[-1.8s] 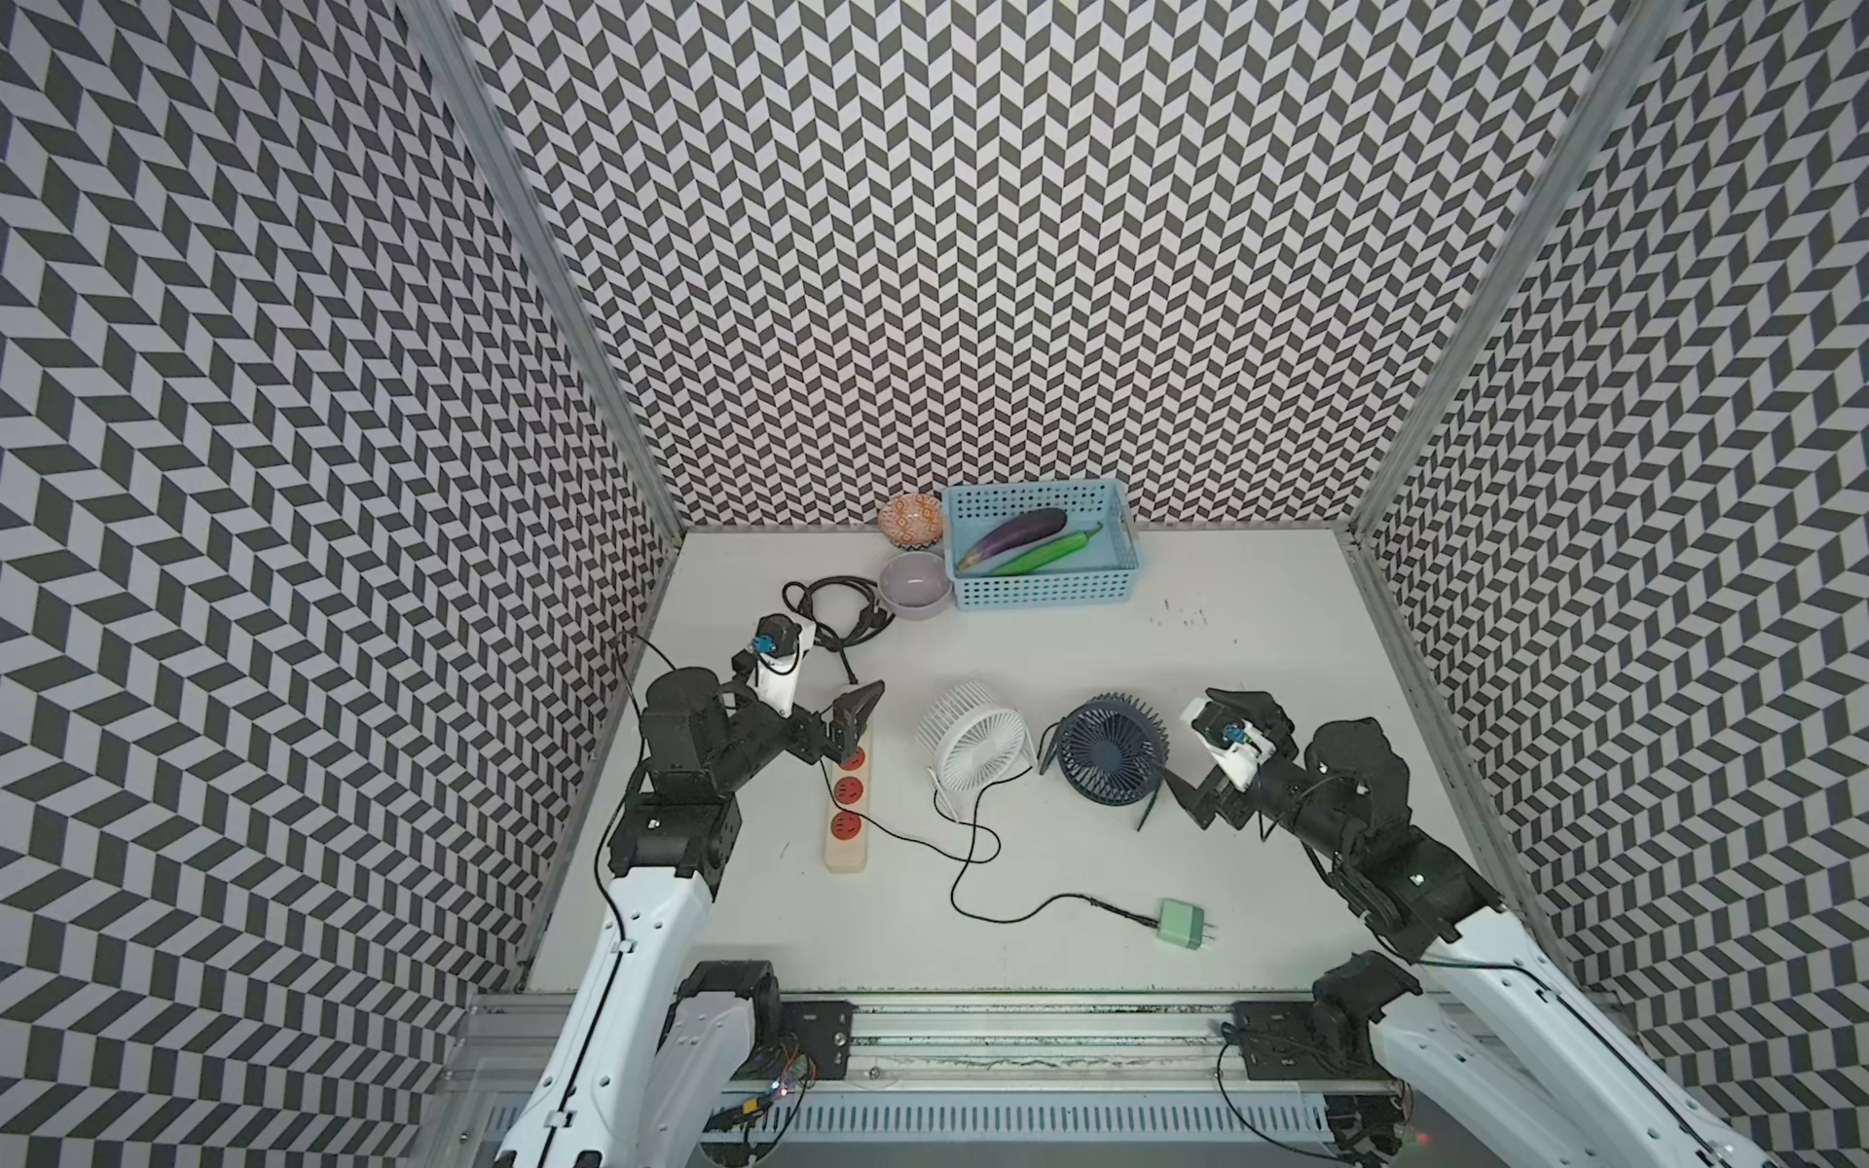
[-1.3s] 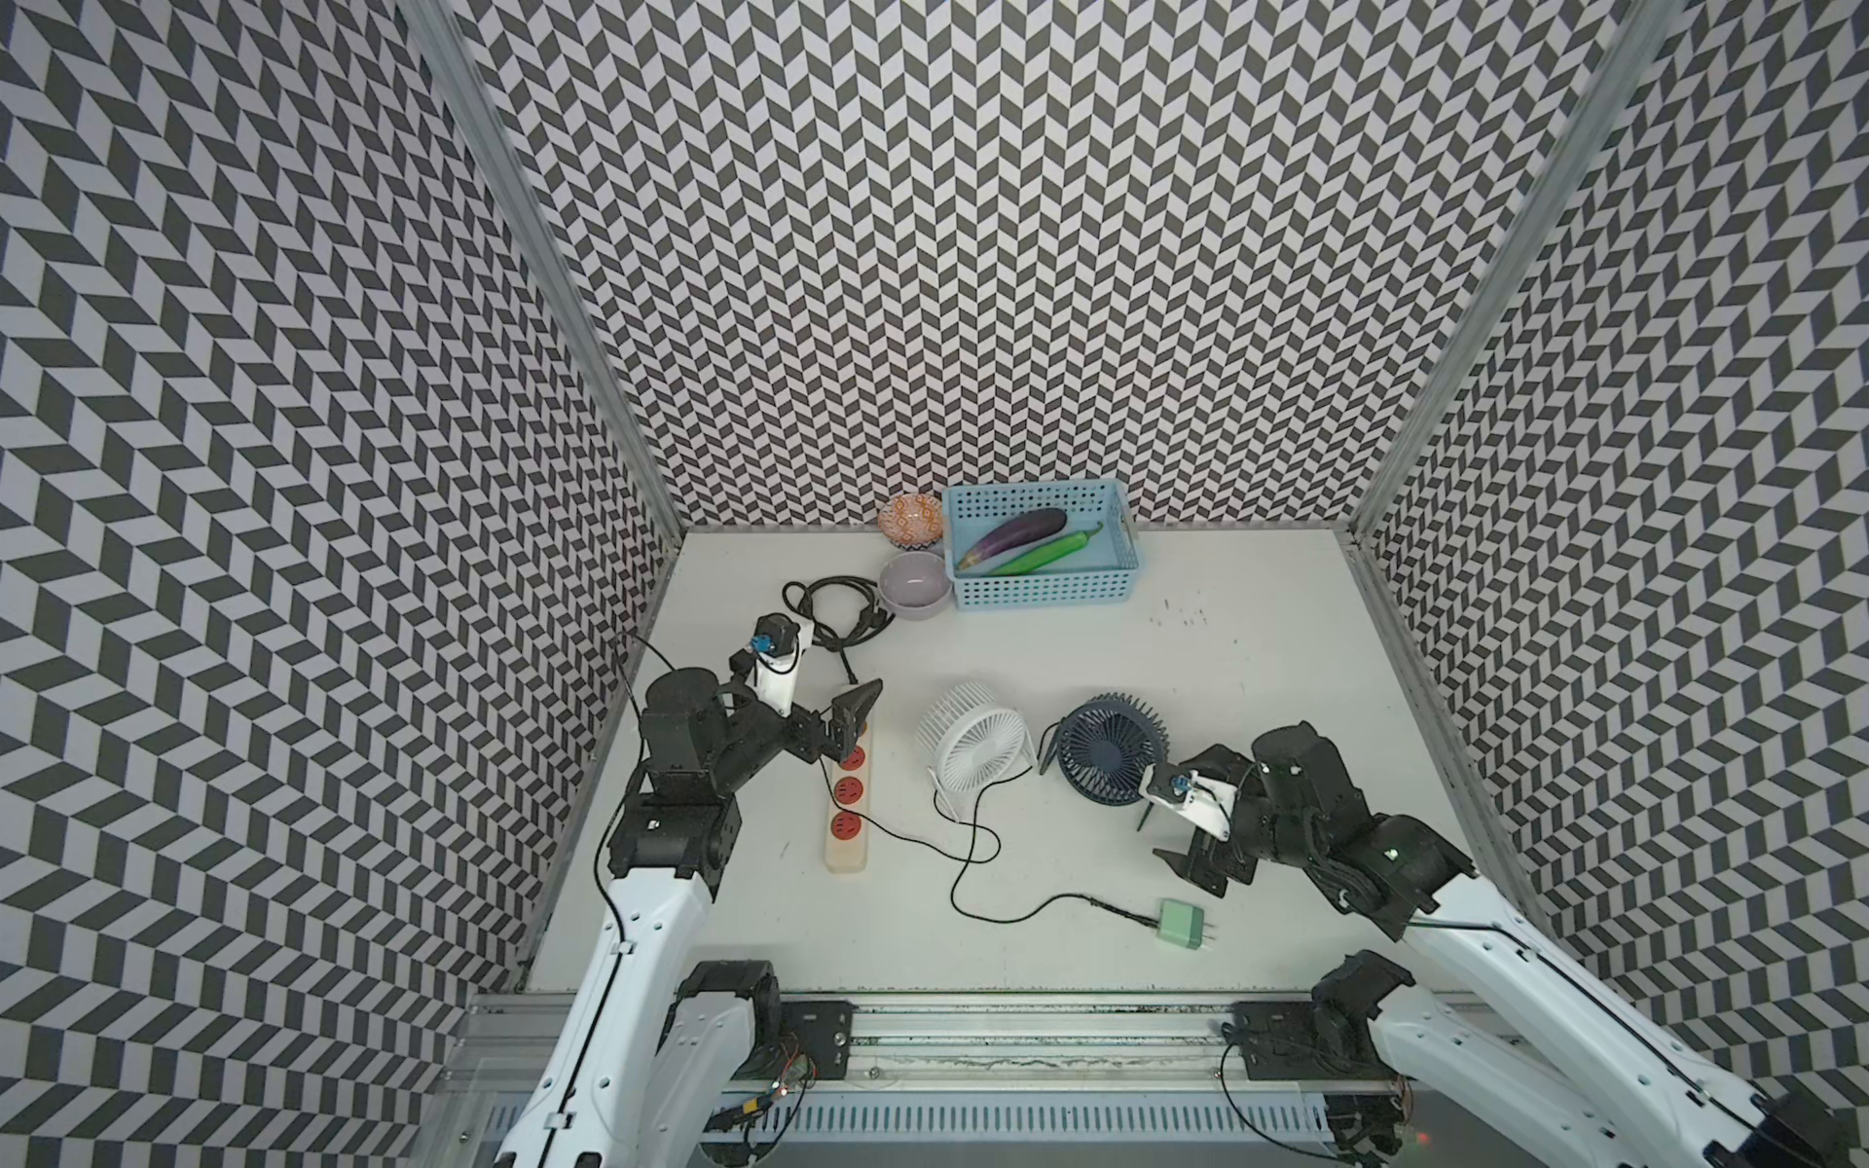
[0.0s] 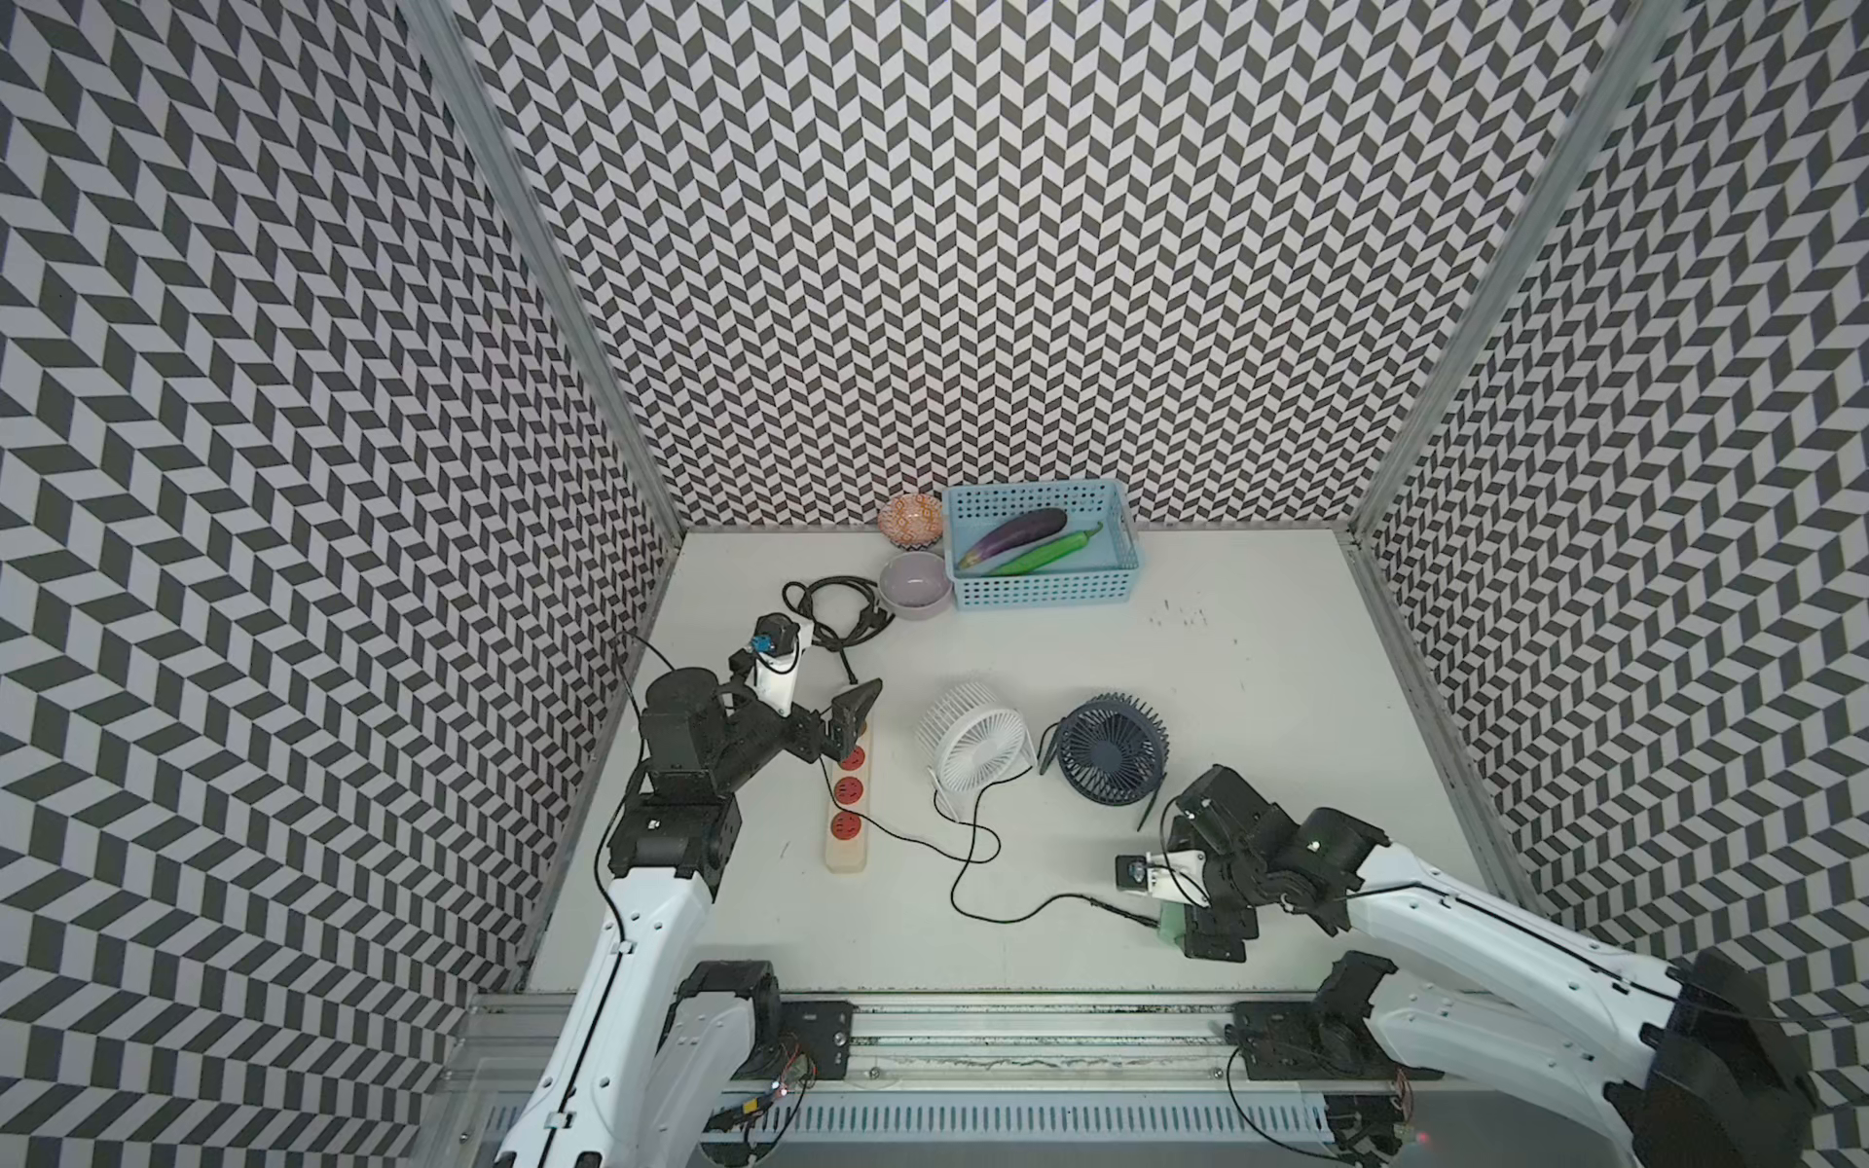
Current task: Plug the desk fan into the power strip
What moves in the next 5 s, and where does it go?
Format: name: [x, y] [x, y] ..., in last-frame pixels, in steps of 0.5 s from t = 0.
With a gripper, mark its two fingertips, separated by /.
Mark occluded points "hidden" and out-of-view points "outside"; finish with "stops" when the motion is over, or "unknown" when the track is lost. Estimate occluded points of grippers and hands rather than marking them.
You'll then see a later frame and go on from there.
green plug adapter: [1180, 923] [1180, 926] [1180, 920] [1177, 919] [1174, 917] [1174, 916] [1172, 912] [1154, 887] [1113, 848] [1063, 821] [1034, 806]
robot's left gripper: [801, 647]/[872, 682] [802, 650]/[872, 684] [802, 651]/[873, 686] [802, 651]/[873, 686] [802, 651]/[873, 686] [802, 651]/[873, 686] [803, 651]/[873, 686] [824, 654]/[888, 703] [880, 674]/[919, 755] [936, 700]/[949, 795] [967, 719]/[963, 814]
robot's right gripper: [1180, 942]/[1172, 853] [1186, 943]/[1177, 864] [1184, 928]/[1179, 871] [1179, 923]/[1174, 883] [1175, 935]/[1169, 867] [1178, 929]/[1172, 874] [1178, 921]/[1174, 882] [1155, 894]/[1153, 855] [1104, 854]/[1104, 815] [1062, 833]/[1065, 793] [1031, 823]/[1035, 783]

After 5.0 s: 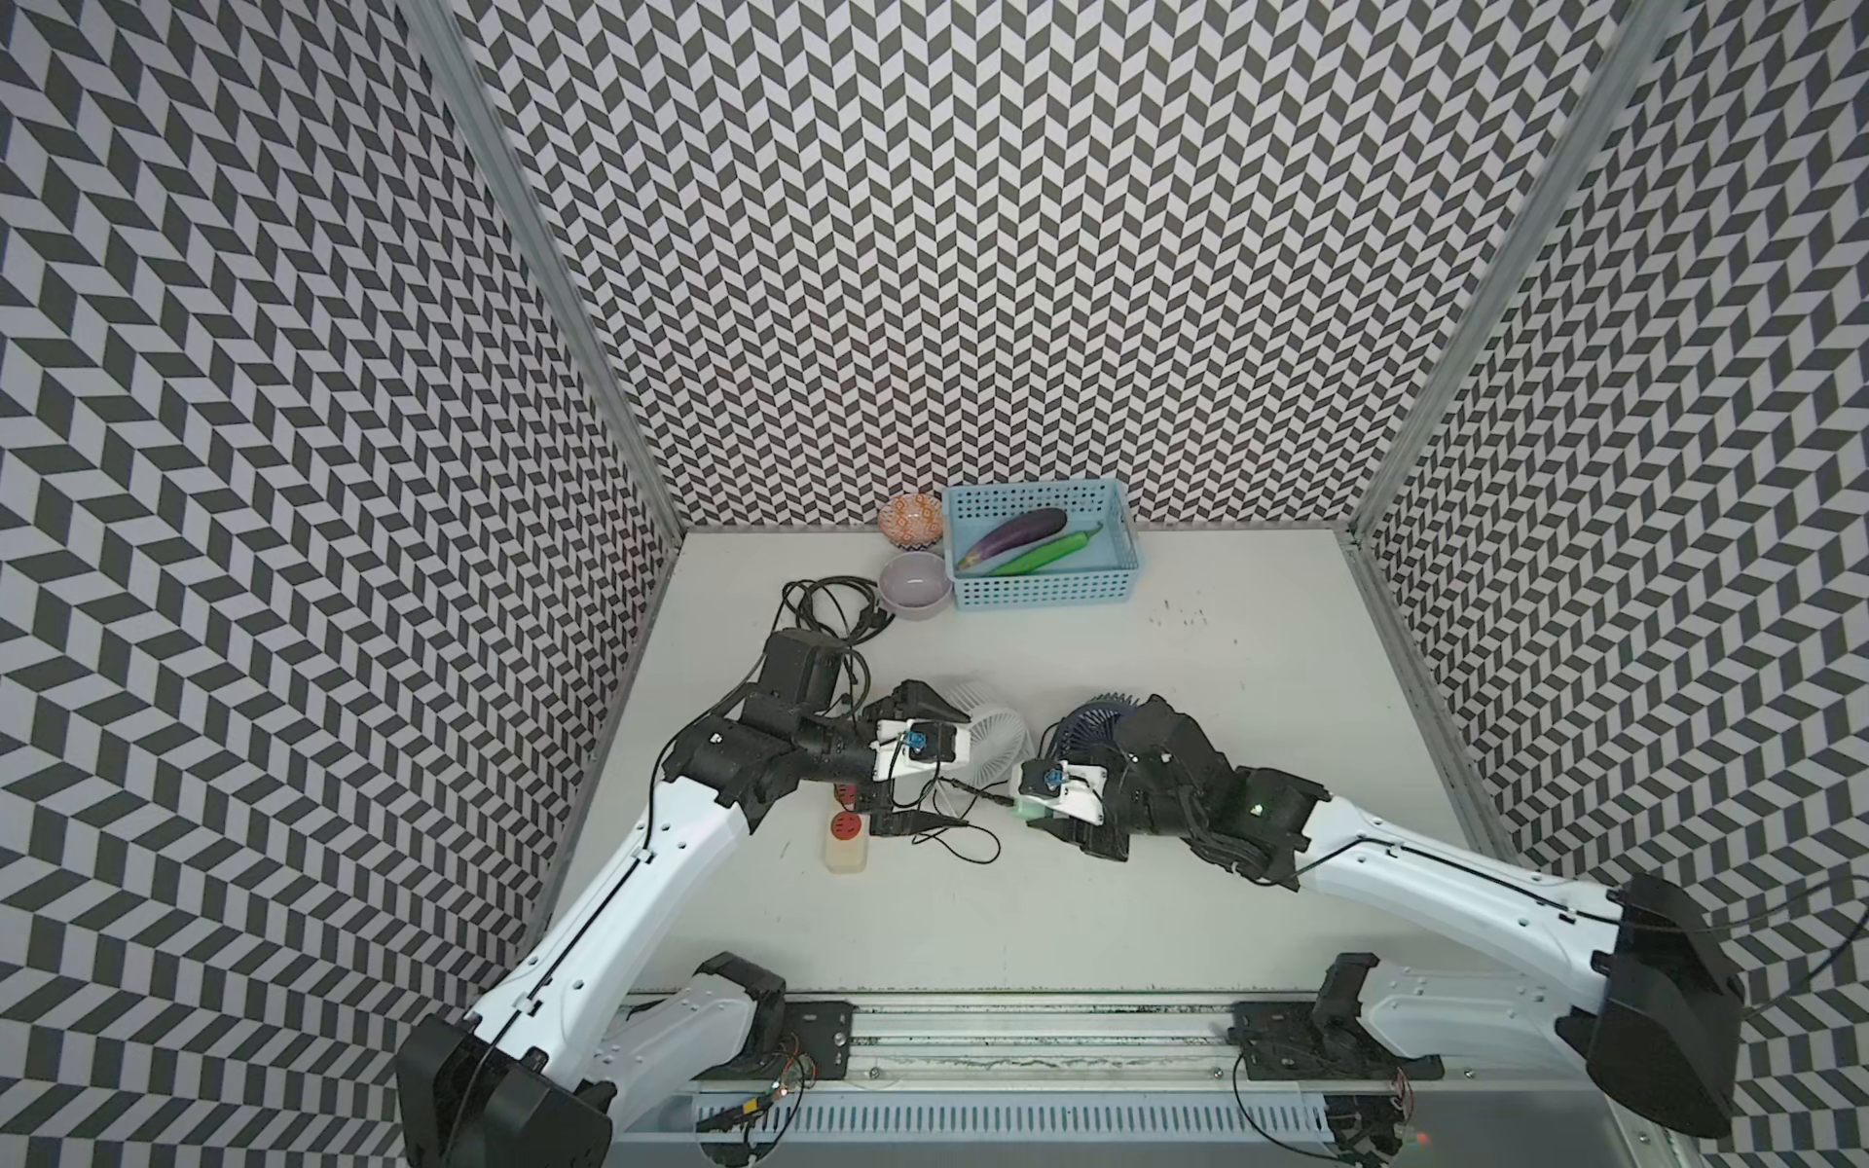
green plug adapter: [1034, 806] [1008, 809] [990, 797] [984, 789] [981, 785] [981, 785] [981, 785] [981, 785] [982, 786] [984, 788] [957, 805]
robot's right gripper: [1031, 823]/[1035, 783] [999, 824]/[1004, 782] [984, 810]/[991, 769] [973, 799]/[982, 758] [973, 797]/[982, 755] [977, 799]/[985, 758] [977, 800]/[985, 759] [976, 801]/[984, 760] [976, 801]/[984, 760] [977, 804]/[984, 762] [984, 822]/[997, 743]

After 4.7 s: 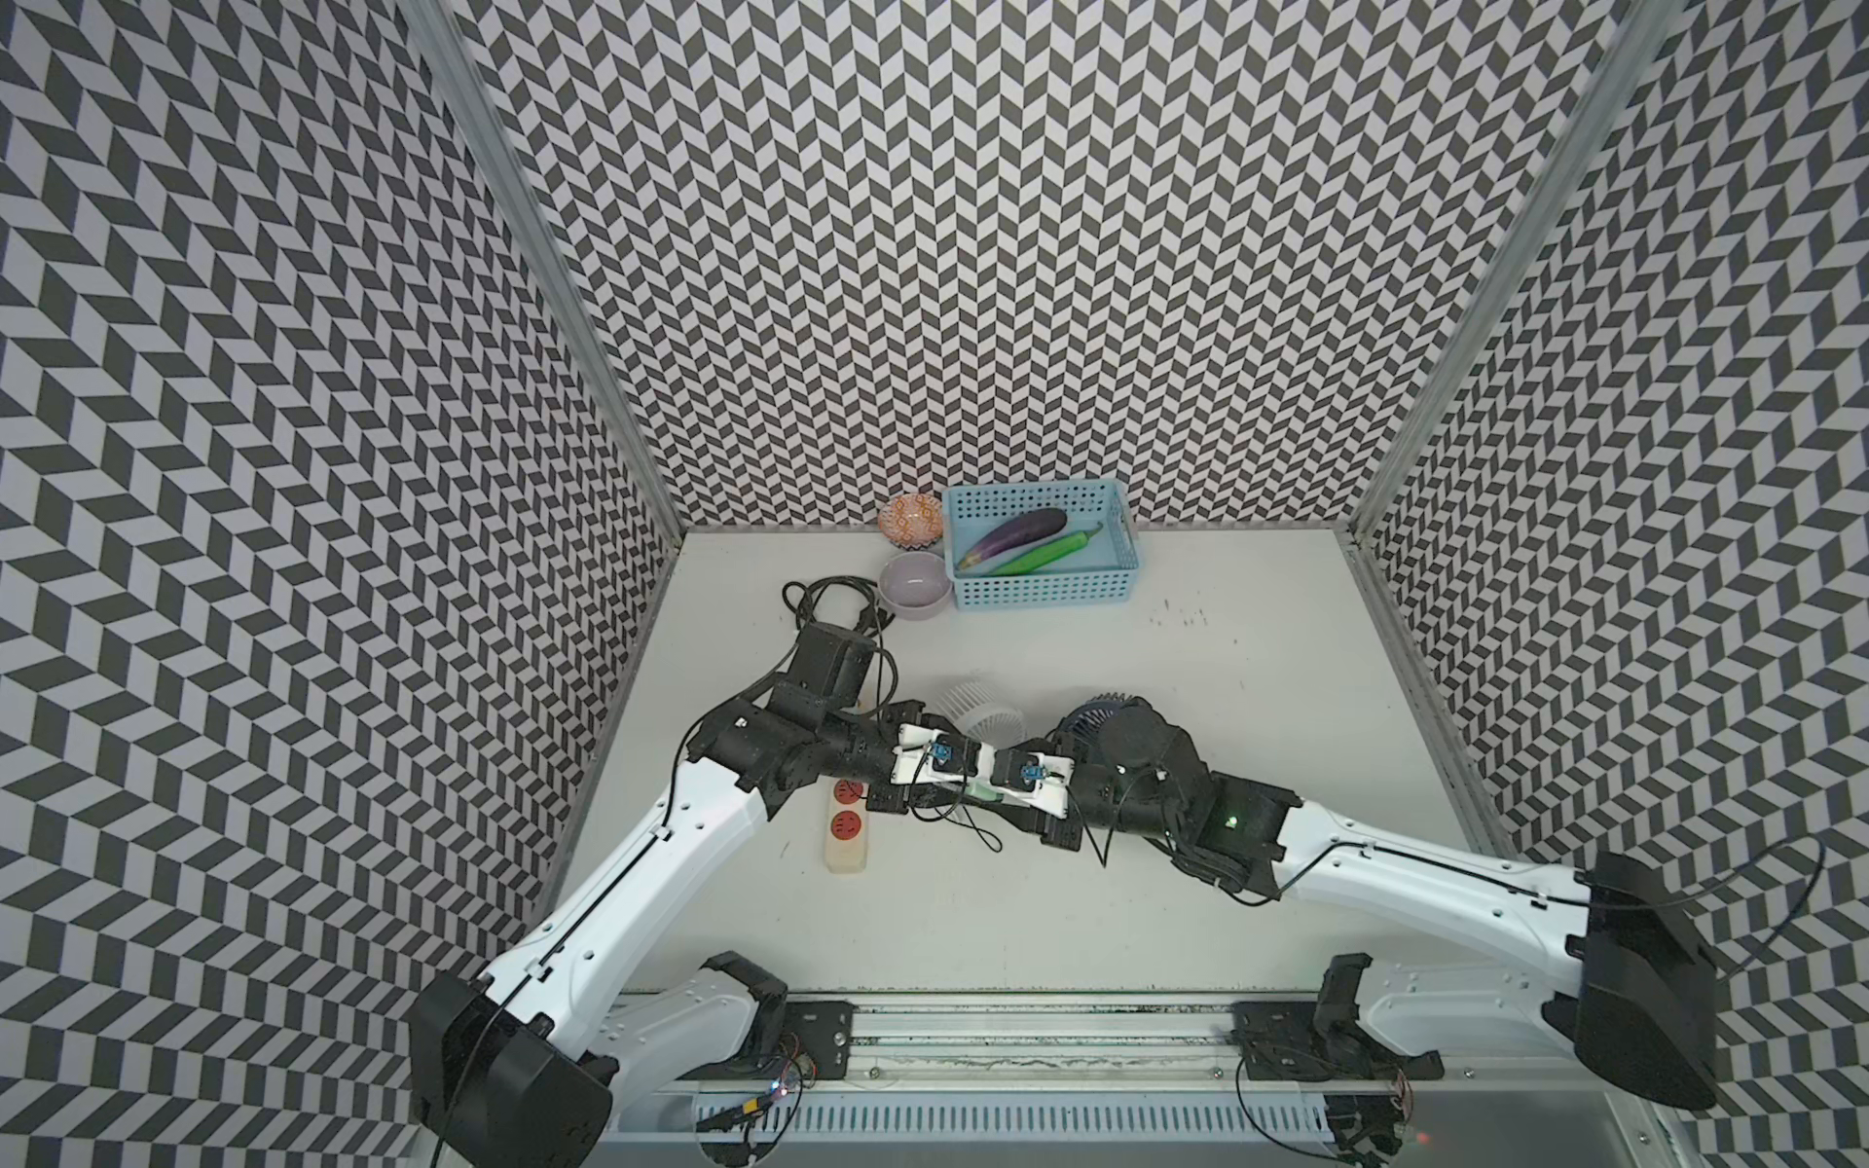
green plug adapter: [984, 788] [939, 817] [895, 845] [849, 856] [799, 800] [819, 760] [841, 760] [842, 765] stops
robot's left gripper: [980, 752]/[975, 793] [953, 751]/[951, 789] [910, 798]/[906, 834] [845, 836]/[839, 871] [790, 770]/[788, 801] [811, 732]/[808, 763] [843, 735]/[839, 765] [839, 750]/[833, 779] stops
robot's right gripper: [977, 803]/[985, 761] [1011, 825]/[1032, 731] [1109, 778]/[1153, 702] [1134, 805]/[1179, 732] stops

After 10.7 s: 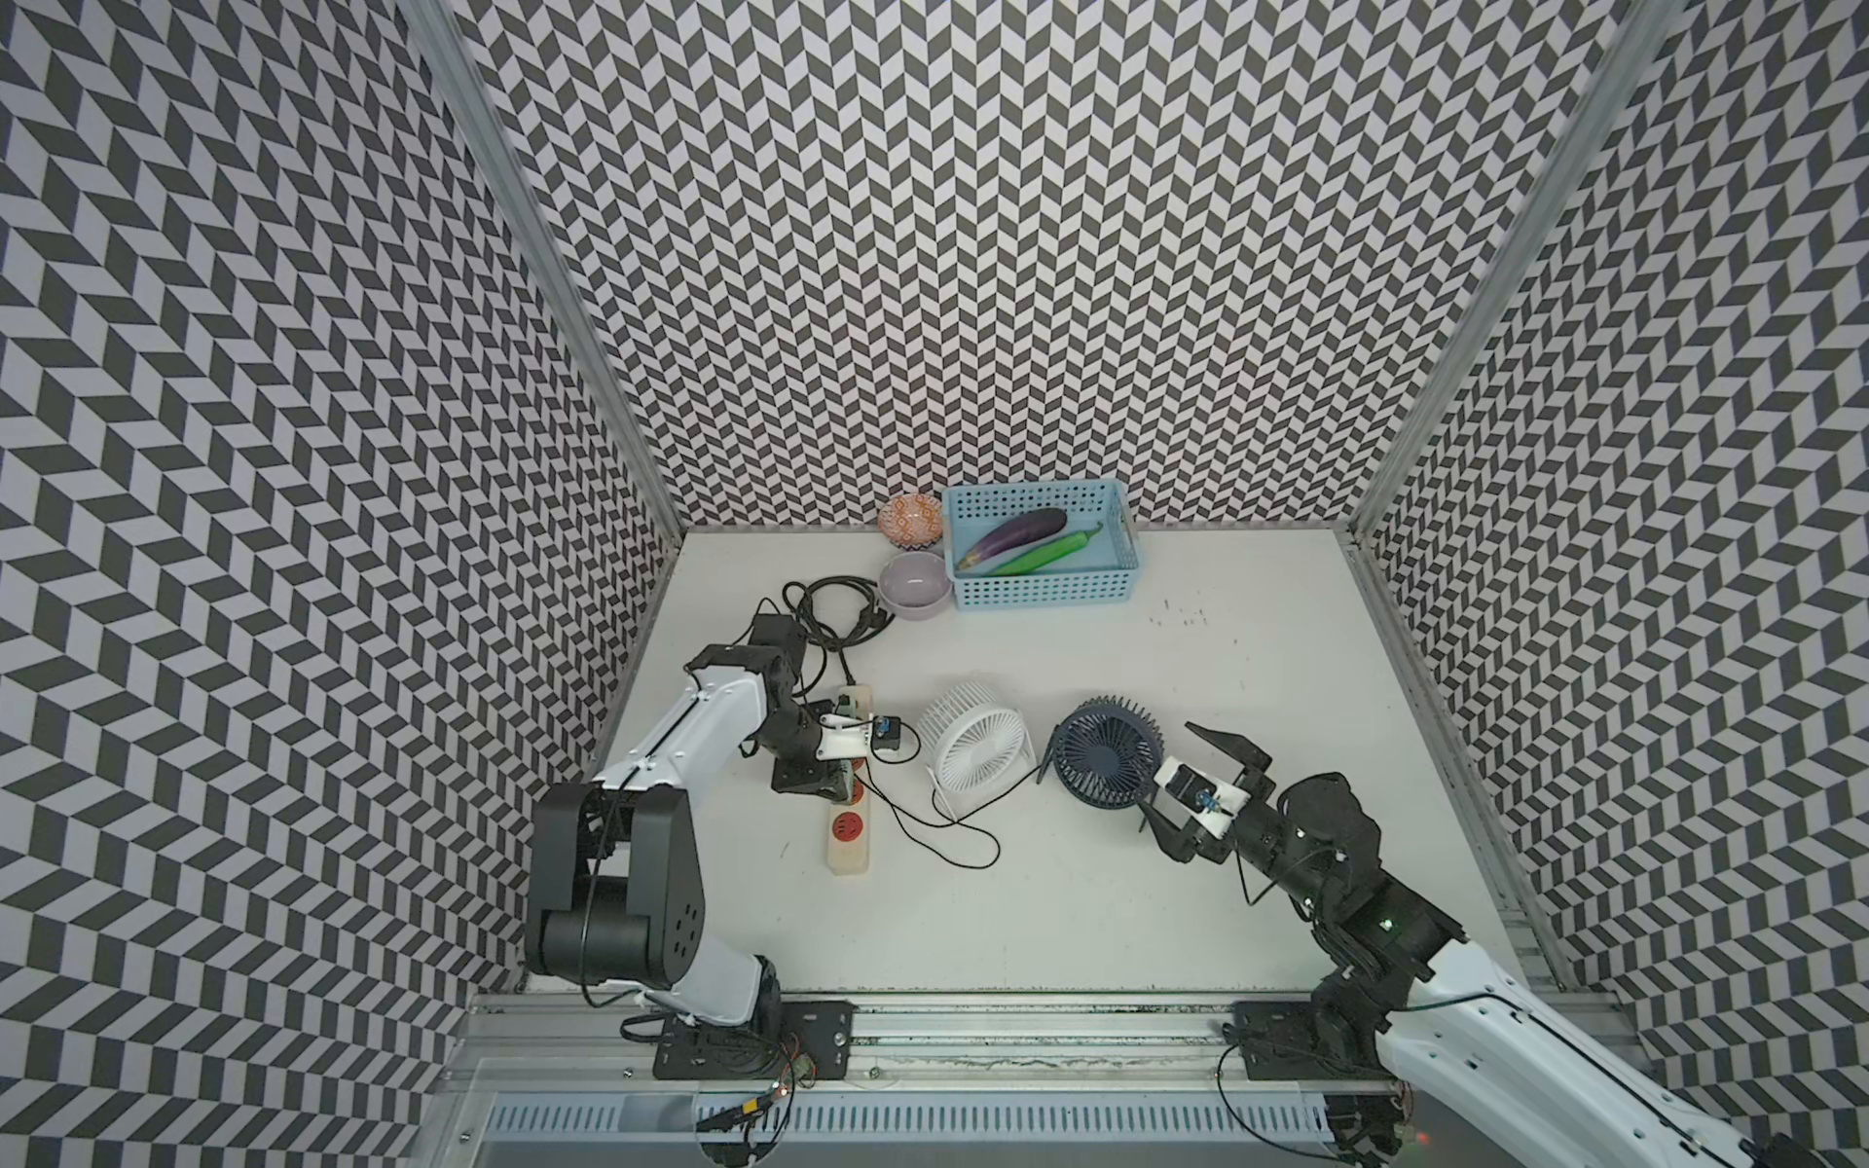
robot's left gripper: [843, 765]/[840, 793] [840, 775]/[839, 804] [843, 773]/[842, 801] [843, 768]/[843, 796] [838, 758]/[836, 793] [840, 736]/[835, 792] [844, 686]/[846, 756] [806, 598]/[851, 664] [765, 600]/[832, 629] [753, 651]/[824, 662] [761, 663]/[831, 672]
robot's right gripper: [1138, 798]/[1187, 728] [1139, 797]/[1188, 728] [1139, 797]/[1189, 727] [1139, 797]/[1188, 728] [1140, 796]/[1190, 726] [1140, 796]/[1190, 726] [1137, 787]/[1188, 718] [1148, 706]/[1216, 656] [1206, 645]/[1288, 631] [1244, 637]/[1326, 645] [1248, 633]/[1328, 645]

